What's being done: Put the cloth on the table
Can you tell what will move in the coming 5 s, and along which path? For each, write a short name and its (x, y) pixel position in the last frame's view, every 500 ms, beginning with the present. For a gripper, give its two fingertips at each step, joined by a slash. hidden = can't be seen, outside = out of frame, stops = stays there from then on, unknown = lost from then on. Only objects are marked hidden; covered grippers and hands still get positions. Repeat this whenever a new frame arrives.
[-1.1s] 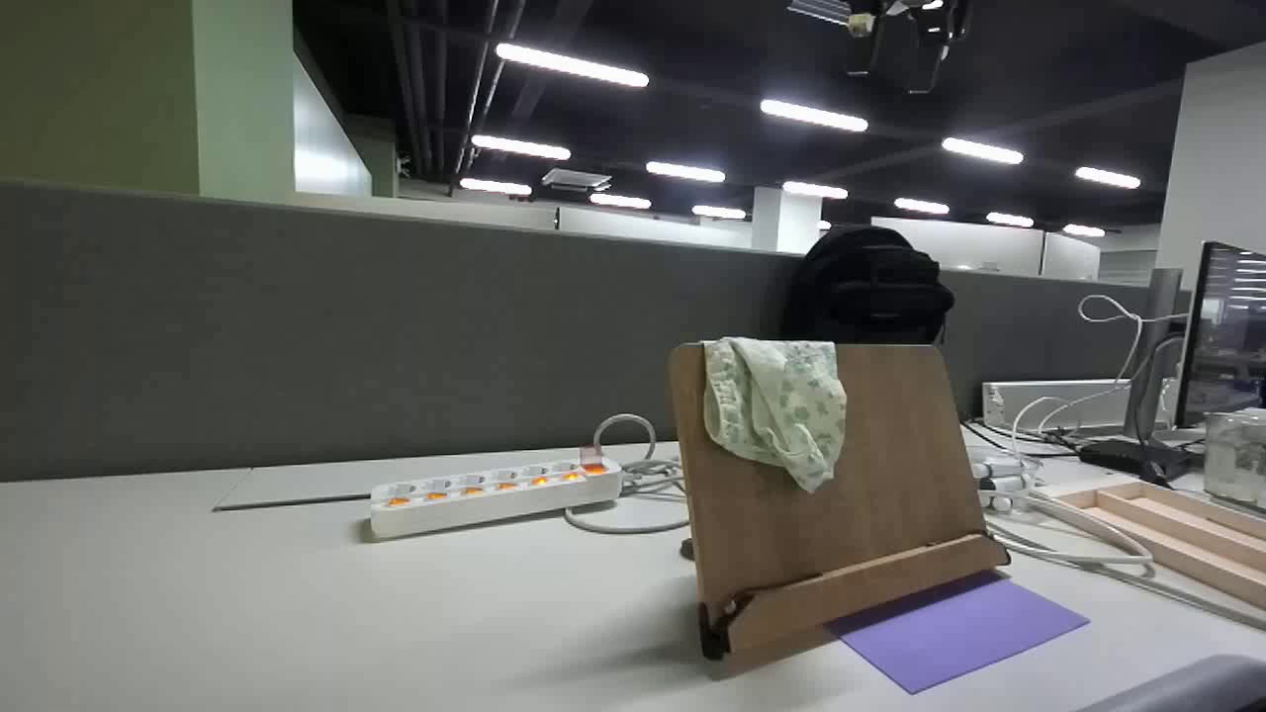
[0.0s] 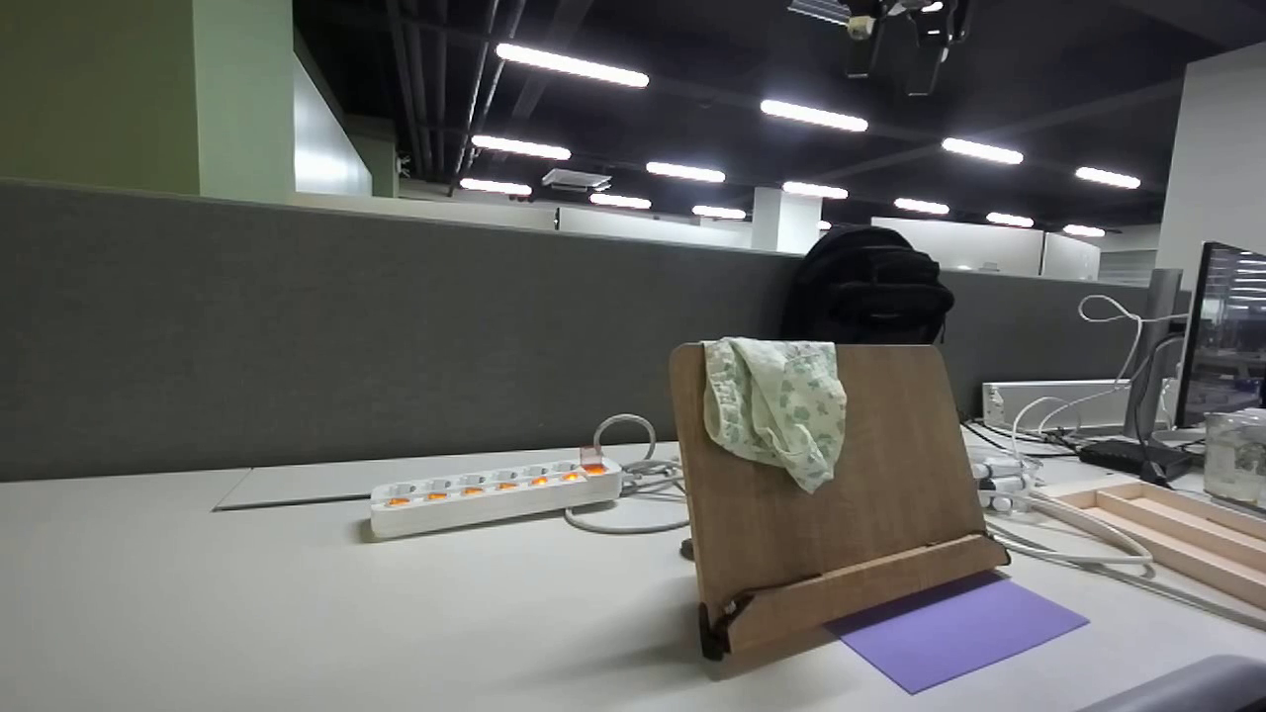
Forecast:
green patterned cloth: (777, 405) (777, 405) (777, 405) (777, 405) (774, 405) (765, 402) (756, 400) (692, 454) (608, 528) (523, 602) (524, 622)
black robot gripper: (857, 77)/(918, 95) (832, 155)/(890, 166) (826, 262)/(879, 268) (821, 332)/(873, 333) (791, 358)/(837, 355) (755, 353)/(785, 351) (720, 347)/(732, 347) (680, 377)/(687, 376) (640, 419)/(646, 416) (600, 460)/(604, 457) (599, 494)/(604, 493)

